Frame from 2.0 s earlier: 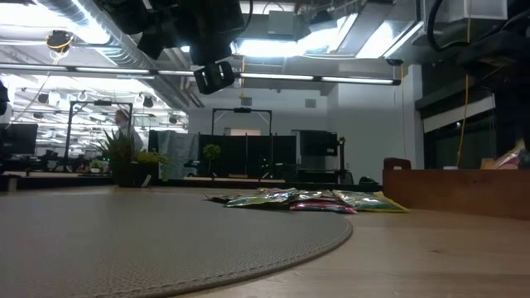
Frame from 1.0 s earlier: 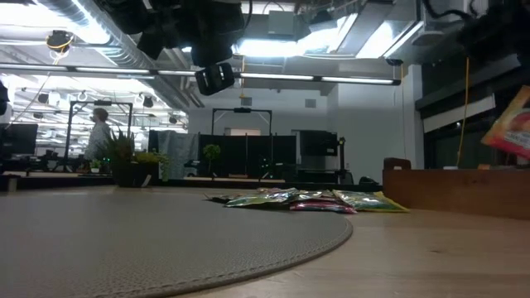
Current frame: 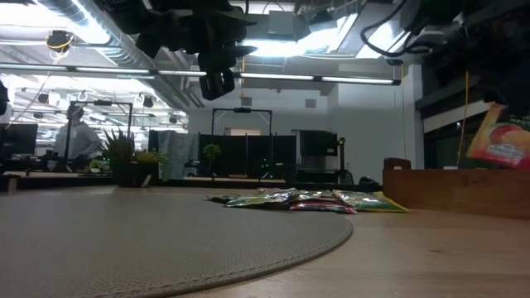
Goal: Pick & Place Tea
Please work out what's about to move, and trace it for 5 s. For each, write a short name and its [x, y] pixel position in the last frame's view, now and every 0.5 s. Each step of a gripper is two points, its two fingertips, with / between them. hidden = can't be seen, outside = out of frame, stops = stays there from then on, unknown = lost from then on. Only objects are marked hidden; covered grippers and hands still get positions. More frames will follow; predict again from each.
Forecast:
orange tea packet: [505, 138] [510, 156] [507, 179] [505, 188] stops
light green tea packet: [262, 198] [262, 198] [262, 198] [262, 198] [262, 198] [262, 198] [264, 198] [268, 198] [272, 198] [269, 198] [268, 197]
light green tea packet: [259, 201] [259, 201] [259, 201] [259, 201] [259, 201] [259, 201] [262, 201] [267, 202] [272, 202] [267, 201] [267, 201]
red tea packet: [323, 207] [323, 207] [323, 207] [323, 207] [323, 207] [323, 207] [327, 207] [334, 208] [340, 209] [334, 208] [334, 208]
dark foil tea packet: [231, 199] [231, 199] [231, 199] [231, 199] [231, 199] [231, 199] [235, 198] [241, 198] stops
gray leather placemat: [141, 235] [141, 235] [141, 235] [141, 235] [141, 235] [141, 235] [145, 235] [151, 236] [157, 236] [151, 236] [151, 236]
robot's left gripper: [256, 49]/[254, 26] [256, 49]/[254, 26] [256, 49]/[254, 26] [246, 71]/[246, 50] [226, 104]/[228, 87] [237, 110]/[237, 107] [244, 173]/[244, 173] [243, 193]/[243, 193] [251, 203]/[251, 203] [252, 178]/[252, 178] [241, 197]/[241, 197]
robot's right gripper: outside outside [521, 122]/[521, 127] [404, 84]/[407, 93] [305, 71]/[306, 72] [289, 82]/[291, 84] [328, 102]/[339, 115] [307, 122]/[330, 148] [305, 135]/[328, 160] [289, 154]/[312, 180] [290, 163]/[314, 189]

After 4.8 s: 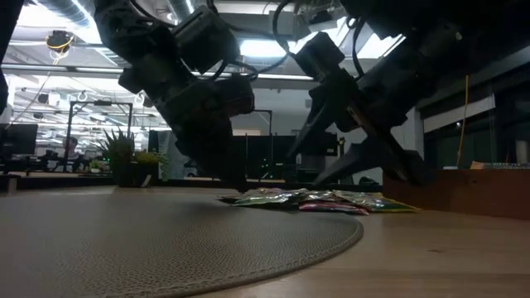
light green tea packet: [269, 198] [266, 196] [270, 196] [265, 193] [299, 166] [391, 102] [483, 38] hidden hidden hidden hidden
light green tea packet: [267, 201] [267, 201] [277, 204] [275, 204] [273, 204] stops
red tea packet: [334, 208] [334, 208] [349, 208] [346, 208] [343, 208] [341, 208] stops
yellow-edged green tea packet: [378, 202] [378, 202] [382, 202] [373, 200] [367, 199] stops
dark foil tea packet: [243, 199] [243, 198] [256, 199] [255, 199] [253, 199] stops
gray leather placemat: [151, 236] [151, 236] [163, 237] [161, 237] [158, 237] stops
robot's left gripper: [245, 190]/[245, 190] [243, 198]/[243, 198] [249, 201]/[249, 201] [248, 202]/[248, 202] [232, 189]/[232, 188] [231, 112]/[231, 106] stops
robot's right gripper: [288, 159]/[312, 185] [287, 166]/[310, 190] [277, 184]/[300, 208] [281, 191]/[286, 197] [262, 173]/[263, 174] [305, 96]/[305, 97] outside outside outside outside outside

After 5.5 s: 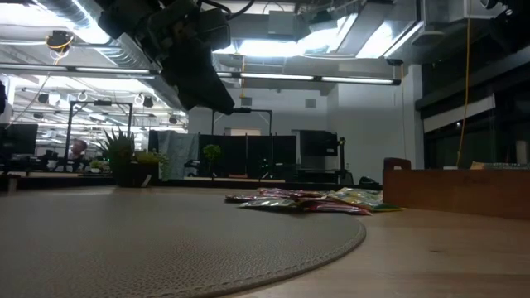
robot's left gripper: [231, 113]/[231, 108] [231, 113]/[231, 108] [230, 113]/[230, 108] [231, 113]/[231, 108] [231, 113]/[231, 108] [230, 114]/[230, 109] [230, 114]/[230, 109] [230, 114]/[230, 109] [230, 114]/[230, 109] [230, 110]/[230, 107] [253, 140]/[253, 140]
robot's right gripper: outside outside outside outside outside outside outside outside outside [425, 90]/[426, 91] [328, 111]/[338, 122]

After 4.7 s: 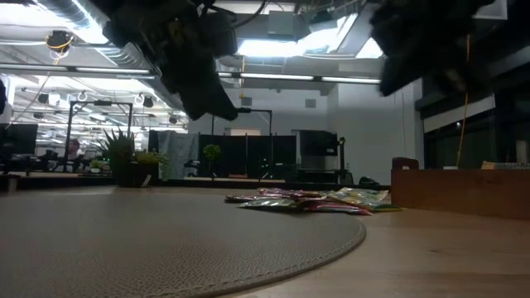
light green tea packet: [269, 204] [269, 204] [275, 204] [279, 204] [279, 203] [274, 200] [247, 171] [214, 127] [206, 108] [204, 104] [201, 102]
red tea packet: [338, 208] [338, 208] [340, 208] [336, 207] [320, 207] [310, 206] [292, 205] stops
dark foil tea packet: [249, 199] [249, 199] [251, 199] [253, 199] [253, 199] [249, 199] [237, 198] stops
gray leather placemat: [154, 237] [154, 237] [157, 237] [161, 237] [161, 237] [157, 237] [138, 235] [134, 235] stops
robot's left gripper: [235, 119]/[235, 119] [251, 164]/[251, 164] [239, 217]/[239, 217] [238, 219]/[238, 219] [238, 219]/[238, 219] [236, 217]/[236, 217] [242, 136]/[242, 126] [218, 98]/[210, 64] [224, 97]/[218, 71] [206, 105]/[202, 86] [190, 95]/[190, 94]
robot's right gripper: [372, 92]/[375, 95] [313, 133]/[330, 150] [308, 155]/[329, 173] [321, 176]/[343, 192] [295, 189]/[313, 205] [299, 191]/[300, 192] [270, 155]/[271, 156] [234, 108]/[234, 108] [233, 93]/[234, 94] [230, 95]/[231, 96] [227, 82]/[228, 85]

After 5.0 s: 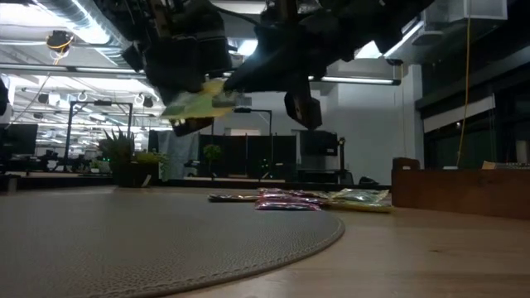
light green tea packet: [201, 102] [220, 60] [211, 58] [215, 63] [218, 61] [236, 52] [341, 24] [513, 52] hidden hidden hidden
robot's left gripper: [190, 95]/[190, 94] [212, 53]/[212, 53] [198, 55]/[198, 55] [202, 63]/[202, 63] [207, 61]/[207, 60] [208, 64]/[207, 58] [209, 74]/[206, 48] stops
robot's right gripper: [227, 82]/[228, 85] [234, 49]/[241, 68] [235, 52]/[242, 71] [237, 46]/[244, 66] [239, 53]/[240, 58] [239, 49]/[239, 49] outside outside outside outside outside

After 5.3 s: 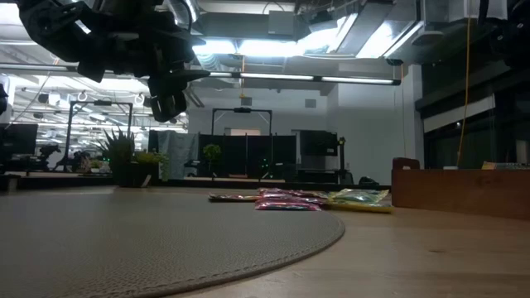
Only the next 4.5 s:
red tea packet: [288, 205] [288, 205] [288, 205] [288, 205] [288, 205] [288, 205] [283, 204] [278, 204] [276, 204] [271, 204]
dark foil tea packet: [234, 198] [234, 198] [234, 198] [234, 198] [234, 198] [234, 198] [231, 195] [227, 194] [225, 194] [223, 194]
gray leather placemat: [134, 235] [134, 235] [134, 235] [134, 235] [134, 235] [134, 235] [130, 235] [125, 235] [123, 234] [114, 233]
robot's left gripper: [209, 74]/[206, 47] [211, 79]/[208, 53] [218, 100]/[219, 87] [217, 105]/[217, 104] [202, 128]/[202, 128] [189, 144]/[189, 144] [188, 144]/[188, 144] [179, 167]/[189, 152] [190, 191]/[204, 169] [200, 191]/[212, 171]
robot's right gripper: outside [493, 82]/[512, 101] [341, 89]/[351, 107] [271, 101]/[272, 103] [247, 142]/[248, 143] [251, 177]/[251, 177] [263, 204]/[264, 204] [257, 201]/[257, 202] [255, 201]/[255, 201] [251, 198]/[251, 198]

